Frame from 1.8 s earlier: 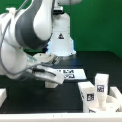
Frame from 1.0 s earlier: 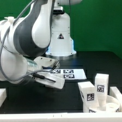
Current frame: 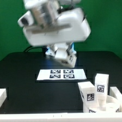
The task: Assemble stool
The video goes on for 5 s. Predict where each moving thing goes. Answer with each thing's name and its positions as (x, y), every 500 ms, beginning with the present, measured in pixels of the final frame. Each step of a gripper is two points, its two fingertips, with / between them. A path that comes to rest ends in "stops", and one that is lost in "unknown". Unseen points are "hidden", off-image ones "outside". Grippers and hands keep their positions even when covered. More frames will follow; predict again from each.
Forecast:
white tagged stool leg: (66, 58) (80, 56) (94, 54) (106, 61) (109, 71) (108, 77) (108, 82) (111, 89) (111, 93) (111, 93) (110, 93)
gripper: (59, 56)/(67, 56) (63, 51)/(73, 50) (89, 44)/(101, 41) (100, 53)/(113, 50) (103, 60)/(115, 57) (102, 68)/(114, 66) (103, 77)/(115, 75) (105, 82)/(117, 81) (106, 85)/(118, 84) (105, 85)/(119, 84) (90, 69)/(115, 66)

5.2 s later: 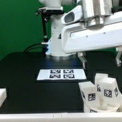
white tagged stool leg: (110, 93) (110, 93) (110, 93) (110, 93) (110, 93) (110, 93) (109, 92) (106, 91) (105, 91) (103, 92) (103, 92)
white tagged stool leg: (90, 95) (90, 95) (90, 95) (90, 95) (90, 95) (90, 95) (86, 95) stops
round white stool seat: (102, 107) (102, 107) (102, 107) (102, 107) (102, 107) (102, 107) (100, 107) stops
gripper: (89, 68)/(114, 66) (87, 65)/(113, 64) (90, 67)/(116, 65) (111, 75)/outside (109, 81)/outside (107, 92)/(121, 85) (109, 90)/(119, 86) (112, 90)/(113, 90) (112, 86)/(113, 86) (105, 85)/(116, 80) (102, 91)/(110, 83)

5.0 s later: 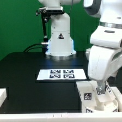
white tagged stool leg: (103, 92) (103, 92) (103, 92) (106, 93) (108, 93) (106, 93) (103, 93) (100, 94) (98, 96) (98, 97) (104, 97)
white tagged stool leg: (87, 95) (87, 95) (86, 95) (88, 94) (89, 90) (88, 91) (86, 91) (84, 91) (82, 91) (82, 90) (85, 91)
white tagged stool leg: (101, 89) (101, 89) (100, 89) (106, 89) (113, 91) (112, 91) (112, 91) (111, 92) (108, 92) (109, 92) (110, 91)
round white stool seat: (100, 107) (100, 107) (99, 107) (102, 106) (102, 104) (102, 105) (99, 106) (97, 106) (95, 106) (95, 106) (98, 106)
gripper: (102, 91)/(110, 83) (101, 97)/(109, 88) (103, 95)/(107, 90) (104, 95)/(112, 92) (102, 94)/(114, 94) (98, 93)/(111, 94) (94, 94)/(107, 95) (90, 95)/(102, 98) (89, 96)/(101, 99) (93, 96)/(100, 103) (99, 96)/(98, 103)

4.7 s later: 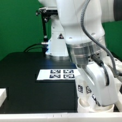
white tagged stool leg: (99, 98) (107, 97) (112, 97) (112, 97) (112, 97) (112, 97) (112, 97) (112, 97) (112, 97) (112, 98) (110, 98)
white tagged stool leg: (84, 90) (87, 91) (88, 92) (88, 92) (88, 92) (88, 92) (88, 92) (88, 92) (88, 93) (88, 94) (88, 94)
white tagged stool leg: (110, 92) (110, 91) (110, 89) (110, 89) (110, 89) (110, 89) (110, 89) (110, 89) (108, 89) (107, 89) (106, 89)
round white stool seat: (96, 106) (100, 106) (102, 106) stops
gripper: (95, 96)/(99, 103) (107, 96)/(103, 102) (111, 96)/(108, 103) (109, 84)/(115, 94) (106, 83)/(121, 90) (103, 85)/outside (103, 87)/outside (105, 92)/outside (105, 94)/(119, 88) (106, 92)/(119, 91) (104, 91)/(117, 92)

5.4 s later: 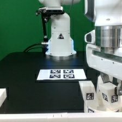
white tagged stool leg: (110, 97) (109, 97) (109, 96) (108, 95) (108, 95) (108, 95) (108, 95) (108, 95) (108, 95) (109, 95) (111, 95)
white tagged stool leg: (89, 95) (89, 95) (88, 95) (87, 95) (87, 95) (87, 95) (87, 95) (87, 95) (86, 94) stops
white tagged stool leg: (104, 89) (104, 89) (102, 88) stops
round white stool seat: (102, 106) (102, 106) (101, 106) (100, 107) stops
gripper: (109, 89)/(117, 93) (113, 89)/(115, 94) (114, 88)/(115, 95) (109, 77)/outside (104, 78)/outside (102, 78)/outside (104, 82)/outside (103, 89)/(117, 83) (106, 94)/(117, 90) (105, 93)/(116, 91) (106, 92)/(119, 94)

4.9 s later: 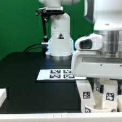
white tagged stool leg: (110, 95) (114, 95) (114, 96) (113, 97) (112, 97) (112, 98) (112, 98) stops
white tagged stool leg: (86, 94) (90, 95) (89, 94) (88, 93) (87, 93) (86, 93) (85, 93) stops
white tagged stool leg: (101, 88) (103, 88) (104, 88) (106, 88) (105, 88) (105, 88) stops
round white stool seat: (99, 106) (102, 106) (102, 106) (102, 106) (101, 105) (100, 106) stops
gripper: (104, 93)/(117, 94) (108, 91)/(121, 94) (108, 92)/(115, 95) (113, 92)/(110, 95) (114, 91)/(108, 96) (104, 80)/(114, 82) (103, 79)/outside (101, 80)/outside (109, 87)/outside (110, 88)/outside (110, 97)/(113, 88)

